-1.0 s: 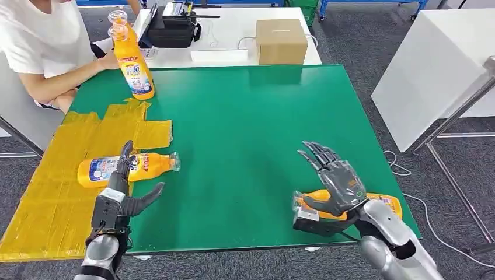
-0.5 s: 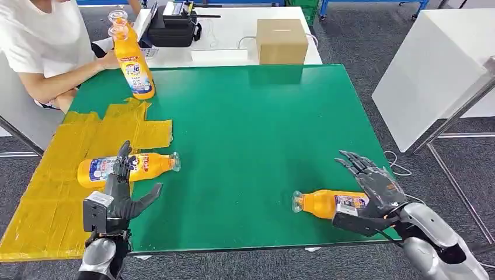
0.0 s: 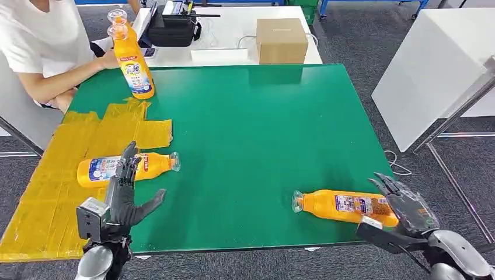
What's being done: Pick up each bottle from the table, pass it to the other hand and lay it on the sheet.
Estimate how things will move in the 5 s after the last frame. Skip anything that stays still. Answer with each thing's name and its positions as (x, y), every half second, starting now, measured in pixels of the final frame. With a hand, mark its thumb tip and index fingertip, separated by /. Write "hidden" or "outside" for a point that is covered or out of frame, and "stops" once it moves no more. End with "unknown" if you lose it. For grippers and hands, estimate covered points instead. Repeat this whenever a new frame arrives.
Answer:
orange detergent bottle: (126, 168) (126, 168) (126, 168) (126, 168) (109, 168) (81, 99) (81, 76) (88, 70) stops
orange detergent bottle: (350, 206) (350, 206) (350, 206) (349, 205) (349, 204) (348, 195) (331, 172) (311, 146) (289, 136) (266, 137) (244, 138)
left robot hand: (165, 190)/(134, 142) (174, 200)/(145, 142) (178, 203)/(151, 142) (179, 202)/(153, 142) (181, 201)/(157, 140) (186, 197)/(165, 137) (200, 198)/(184, 137) (216, 201)/(206, 137) (223, 198)/(215, 135) (225, 191)/(215, 130) (227, 184)/(216, 125)
right robot hand: (374, 224)/(369, 179) (370, 236)/(372, 193) (361, 235)/(369, 191) (353, 222)/(365, 179) (353, 216)/(367, 180) (352, 207)/(368, 180) (335, 192)/(354, 165) (315, 175)/(336, 147) (290, 170)/(313, 141) (264, 173)/(287, 143) (237, 175)/(260, 146)
person's hand: (117, 50)/(128, 57) (116, 50)/(127, 57) (113, 45)/(125, 54) (104, 71)/(114, 80) (102, 146)/(100, 161) (75, 99)/(97, 115) (82, 70)/(105, 83) (98, 55)/(114, 63) (105, 48)/(118, 55) stops

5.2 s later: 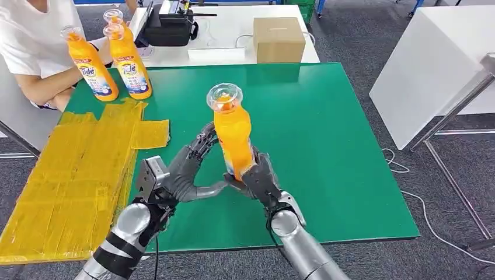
orange detergent bottle: (234, 138) (224, 148) (213, 157) (199, 163) (169, 156) (138, 150) (122, 149) (129, 154) (135, 160) (138, 164) (138, 164)
left robot hand: (228, 182)/(216, 123) (226, 183)/(216, 132) (223, 184)/(216, 140) (216, 182)/(209, 146) (189, 171)/(177, 139) (163, 159)/(145, 132) (150, 156)/(129, 129) (156, 166)/(136, 133) (162, 176)/(143, 137) (166, 176)/(144, 131) (165, 158)/(138, 111)
right robot hand: (227, 176)/(250, 147) (219, 185)/(241, 153) (212, 193)/(232, 159) (210, 199)/(229, 160) (225, 192)/(247, 142) (240, 185)/(265, 125) (249, 180)/(275, 115) (248, 181)/(274, 116) (247, 181)/(272, 118) (250, 182)/(277, 120) (259, 184)/(290, 125)
person's hand: (105, 46)/(118, 53) (105, 46)/(118, 53) (105, 46)/(118, 53) (105, 46)/(118, 53) (105, 46)/(118, 53) (105, 46)/(118, 53) (105, 46)/(118, 53) (106, 47)/(119, 54) (106, 47)/(119, 54) (104, 45)/(118, 51) (99, 39)/(114, 44)

